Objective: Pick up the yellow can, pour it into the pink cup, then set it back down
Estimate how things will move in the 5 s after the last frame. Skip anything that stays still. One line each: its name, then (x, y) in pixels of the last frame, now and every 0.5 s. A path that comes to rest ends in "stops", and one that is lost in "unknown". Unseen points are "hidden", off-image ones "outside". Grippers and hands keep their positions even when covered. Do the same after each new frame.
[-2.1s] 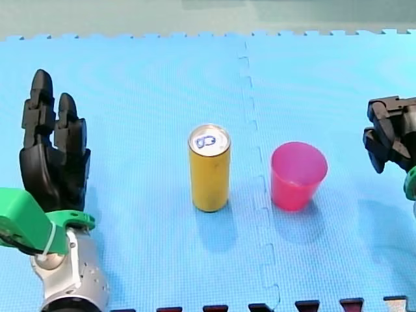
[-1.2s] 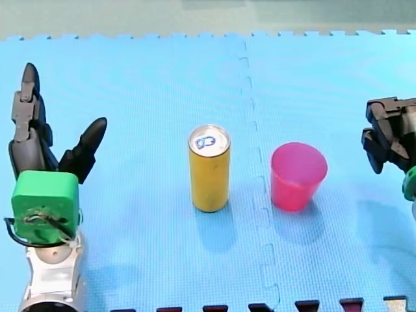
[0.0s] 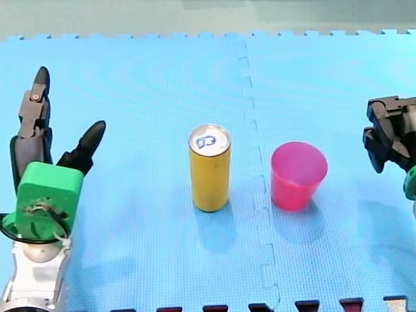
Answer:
robot's left hand: (74, 106) (82, 101) (96, 113) (93, 121) (91, 119) (100, 117) (96, 106) (98, 108) (92, 105) stops

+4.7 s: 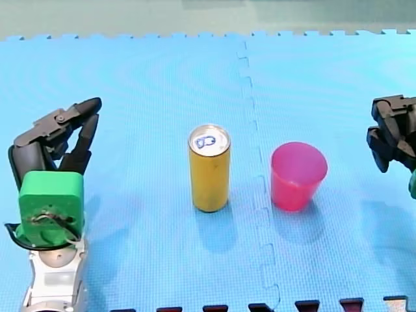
robot's left hand: (90, 106) (90, 106) (79, 101) (78, 98) (77, 99) (101, 118) (92, 124) (90, 122) (93, 120) (100, 122) (113, 126)

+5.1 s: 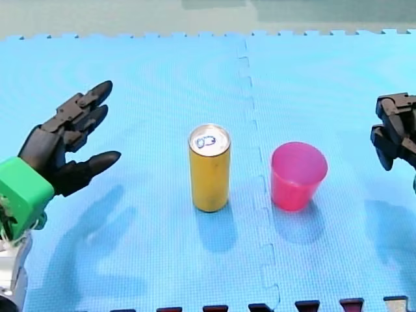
robot's left hand: (114, 125) (126, 121) (148, 125) (164, 137) (168, 143) (175, 147) (188, 150) (195, 154) (193, 146) (191, 139) (194, 142)

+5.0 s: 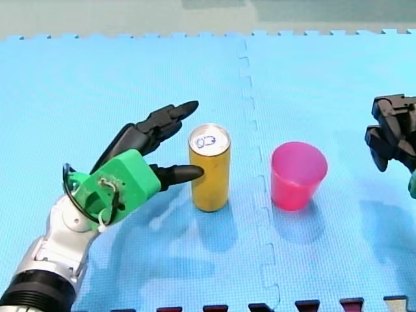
robot's left hand: (194, 142) (203, 149) (210, 151) (213, 151) (204, 145) (196, 138) (202, 145) (205, 144) (203, 139) (203, 141) (208, 147)

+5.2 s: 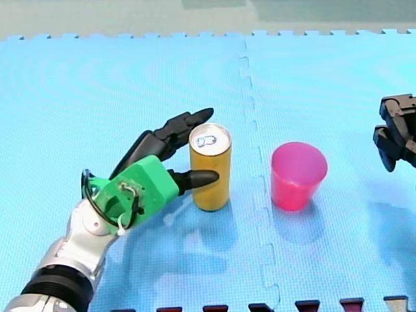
yellow can: (211, 167) (214, 166) (214, 166) (203, 159) (201, 159) (199, 157) (197, 155) (198, 155) (198, 149) (201, 153) (205, 162)
robot's left hand: (209, 149) (216, 149) (218, 147) (216, 140) (215, 139) (210, 138) (211, 126) (211, 123) (210, 115) (211, 120) (215, 127)
robot's right hand: (371, 128) (371, 128) (371, 128) (373, 128) (372, 129) (366, 134) (364, 134) (363, 134) (362, 134) (363, 133) (366, 134)

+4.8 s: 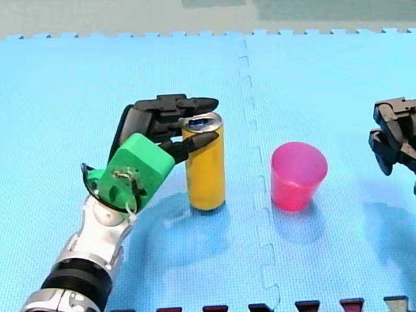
yellow can: (205, 161) (205, 165) (206, 169) (206, 173) (206, 176) (206, 177) (206, 179) stops
robot's left hand: (214, 126) (217, 132) (216, 126) (203, 122) (200, 120) (199, 119) (198, 137) (193, 146) (188, 142) (189, 146) (193, 157)

